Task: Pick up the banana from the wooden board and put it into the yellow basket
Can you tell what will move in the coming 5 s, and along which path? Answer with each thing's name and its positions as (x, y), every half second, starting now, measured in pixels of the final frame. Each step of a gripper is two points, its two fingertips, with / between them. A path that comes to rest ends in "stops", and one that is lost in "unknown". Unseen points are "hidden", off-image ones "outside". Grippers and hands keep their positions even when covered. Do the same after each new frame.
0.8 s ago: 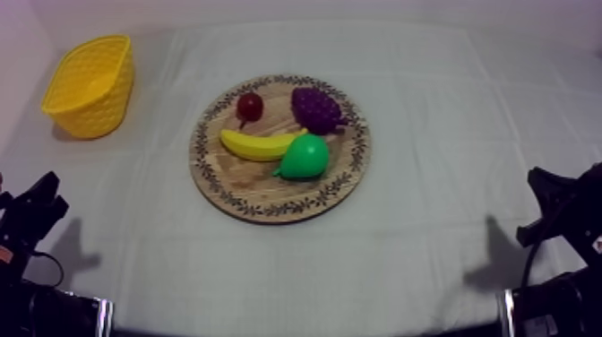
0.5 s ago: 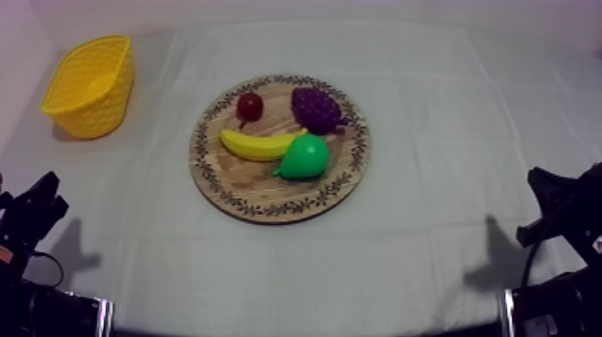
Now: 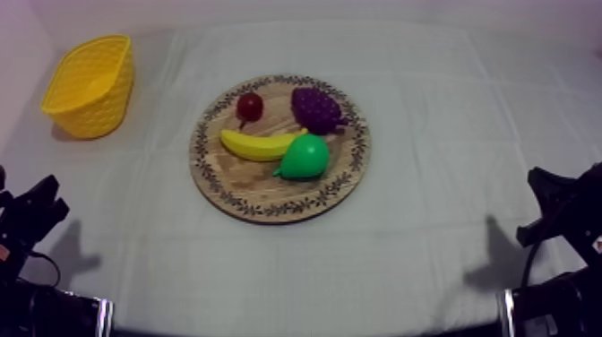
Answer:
robot's left gripper: (55, 180)/(55, 180) (62, 161)/(62, 161) (76, 111)/(77, 111) (64, 115)/(64, 115) (137, 117)/(137, 117) (225, 123)/(225, 123) (241, 127)/(242, 127) (231, 124)/(233, 130) (224, 118)/(229, 152) (250, 127)/(257, 166) (252, 129)/(262, 161)

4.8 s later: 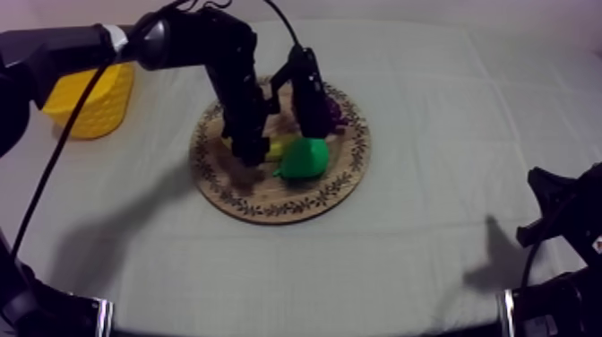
yellow toy banana: (262, 146) (259, 145) (256, 145) (242, 92) (196, 44) (144, 51) (102, 78) (78, 97) stops
robot's left gripper: (254, 126)/(263, 162) (258, 138)/(265, 165) (260, 148)/(265, 165) (255, 106)/(262, 125) (202, 42)/(212, 60) (119, 40)/(131, 50) (70, 67)/(83, 72) (66, 74)/(90, 81) (48, 65)/(83, 70) (38, 60)/(50, 59) (48, 112)/(49, 112)

